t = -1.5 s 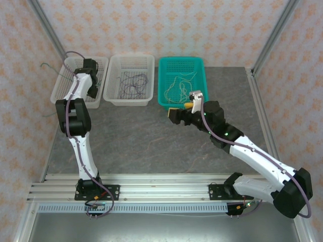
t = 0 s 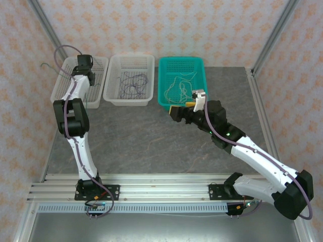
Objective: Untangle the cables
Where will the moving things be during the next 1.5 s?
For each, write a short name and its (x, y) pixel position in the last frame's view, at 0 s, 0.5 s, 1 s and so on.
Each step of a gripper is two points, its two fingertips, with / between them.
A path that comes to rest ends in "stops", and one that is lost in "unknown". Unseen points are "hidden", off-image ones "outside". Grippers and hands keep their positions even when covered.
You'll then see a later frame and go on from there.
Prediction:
robot's left gripper: (82, 78)/(82, 78) (68, 78)/(81, 78) (74, 78)/(94, 69) (92, 123)/(111, 118)
robot's right gripper: (172, 107)/(186, 104) (172, 107)/(186, 105) (204, 97)/(222, 100) (221, 116)/(238, 121)

